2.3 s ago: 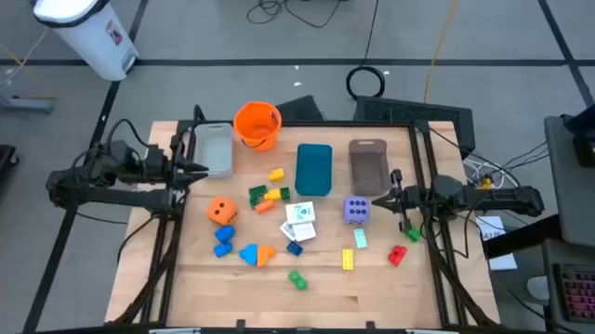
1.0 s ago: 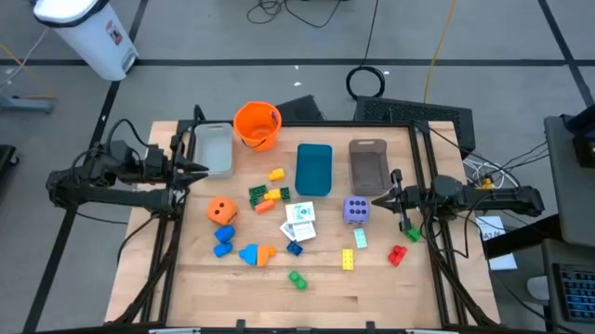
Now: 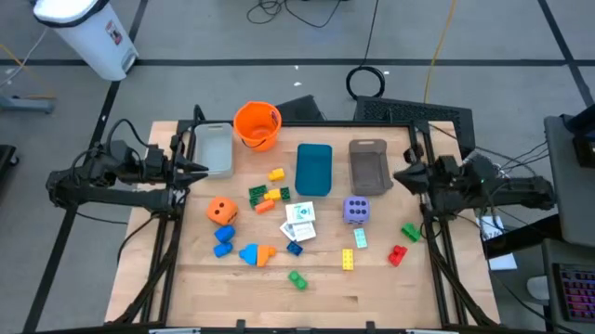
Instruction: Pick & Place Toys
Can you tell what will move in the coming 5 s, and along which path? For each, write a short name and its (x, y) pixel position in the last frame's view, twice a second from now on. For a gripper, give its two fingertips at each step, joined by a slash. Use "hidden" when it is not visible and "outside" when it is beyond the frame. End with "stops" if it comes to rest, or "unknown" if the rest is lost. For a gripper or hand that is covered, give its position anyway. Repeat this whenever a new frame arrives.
robot's left gripper: (212, 171)/(211, 175) (212, 170)/(211, 175) (195, 149)/(193, 154) (183, 142)/(181, 147) (186, 143)/(184, 148) (220, 155)/(218, 159) (248, 145)/(248, 148) (249, 135)/(250, 138) (249, 132)/(250, 135) (249, 132)/(250, 135) (250, 144)/(252, 147)
robot's right gripper: (387, 173)/(387, 173) (349, 169)/(349, 169) (325, 193)/(325, 193) (335, 138)/(335, 138) (358, 117)/(358, 117) (359, 115)/(359, 115) (340, 128)/(340, 128) (338, 129)/(338, 129) (346, 131)/(346, 131) (349, 128)/(349, 128) (339, 148)/(339, 148)

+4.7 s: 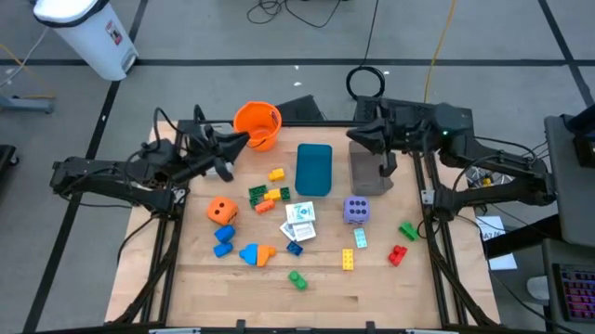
robot's left gripper: (250, 134)/(251, 137) (248, 145)/(250, 149) (250, 159)/(252, 163) (256, 164)/(258, 168) (261, 174)/(262, 178) (269, 196)/(272, 202) (278, 211)/(284, 219) (277, 211)/(285, 214) (281, 211)/(290, 213) (292, 214)/(300, 216) (293, 210)/(300, 212)
robot's right gripper: (346, 133)/(346, 133) (338, 162)/(338, 162) (333, 165)/(333, 165) (337, 171)/(338, 166) (340, 190)/(339, 177) (343, 195)/(342, 181) (353, 203)/(351, 190) (356, 210)/(354, 198) (352, 211)/(351, 201) stops

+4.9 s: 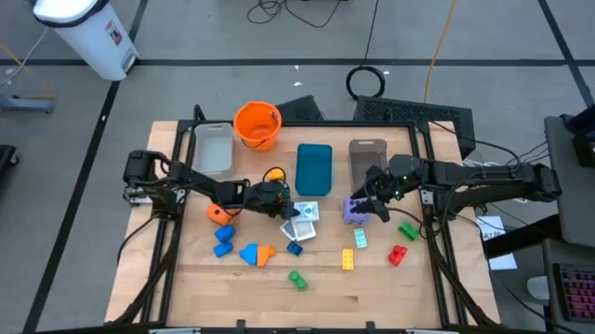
white and light-blue packet: (304, 212) (308, 210) (315, 212) (321, 195) (283, 178) (245, 162) (216, 149) (221, 149) (222, 149) (221, 148) (217, 145)
robot's left gripper: (292, 211)/(300, 213) (297, 207)/(299, 207) (306, 207)/(307, 208) (309, 186)/(309, 187) (255, 150)/(257, 152) (205, 149)/(208, 150) (213, 144)/(217, 146) (217, 145)/(221, 147) (217, 145)/(221, 146) (216, 144)/(220, 145) (213, 141)/(218, 142)
robot's right gripper: (351, 209)/(350, 198) (351, 208)/(350, 198) (351, 208)/(350, 198) (350, 206)/(349, 195) (348, 200)/(348, 190) (347, 196)/(347, 185) (344, 192)/(343, 181) stops

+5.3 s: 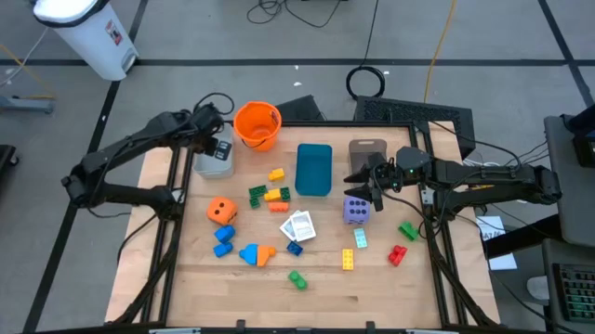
robot's left gripper: (208, 148)/(212, 149) (207, 149)/(211, 151) (210, 148)/(214, 149) (212, 148)/(216, 149) (212, 148)/(216, 149) (210, 142)/(219, 145) (213, 124)/(222, 127) (238, 106)/(242, 109) (259, 159)/(260, 163) (270, 191)/(271, 197) (273, 193)/(273, 201)

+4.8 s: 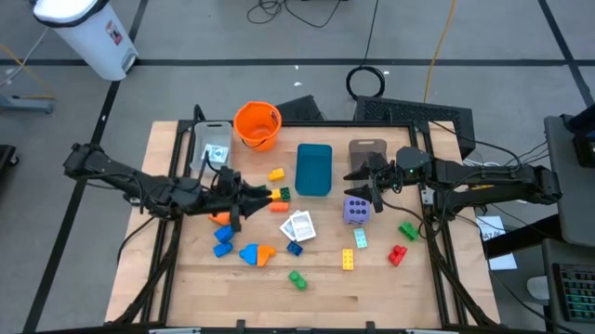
robot's left gripper: (273, 194)/(273, 200) (273, 194)/(274, 202) (273, 189)/(274, 196) (272, 171)/(274, 177) (275, 165)/(276, 170) (285, 167)/(287, 171) (273, 158)/(274, 164) (248, 165)/(250, 172) (220, 181)/(226, 186) (210, 193)/(218, 197) (204, 193)/(217, 198)
robot's right gripper: (344, 191)/(343, 179) (344, 191)/(343, 179) (343, 190)/(343, 178) (342, 184)/(341, 175) (340, 174)/(340, 165) (342, 192)/(342, 178) (341, 208)/(341, 191) (342, 207)/(343, 189) (341, 206)/(343, 187) (343, 199)/(346, 180) (346, 204)/(347, 185)

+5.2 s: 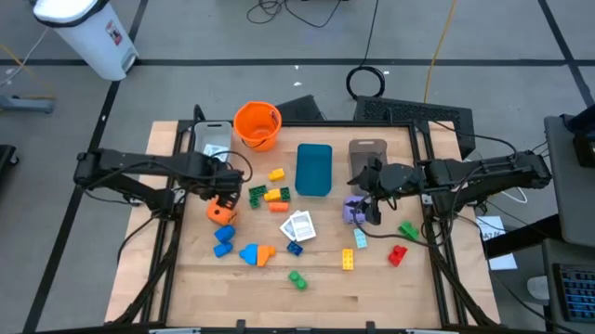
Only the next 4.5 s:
robot's left gripper: (202, 194)/(218, 201) (205, 202)/(226, 212) (206, 199)/(226, 210) (206, 202)/(226, 213) (210, 205)/(230, 215) (214, 208)/(227, 215) (217, 206)/(231, 214) (217, 198)/(233, 207) (243, 188)/(257, 197) (258, 178)/(270, 191)
robot's right gripper: (346, 204)/(347, 185) (346, 204)/(347, 185) (345, 200)/(347, 181) (345, 200)/(347, 181) (345, 200)/(347, 181) (345, 200)/(347, 181) (345, 200)/(347, 181) (344, 194)/(346, 174) stops

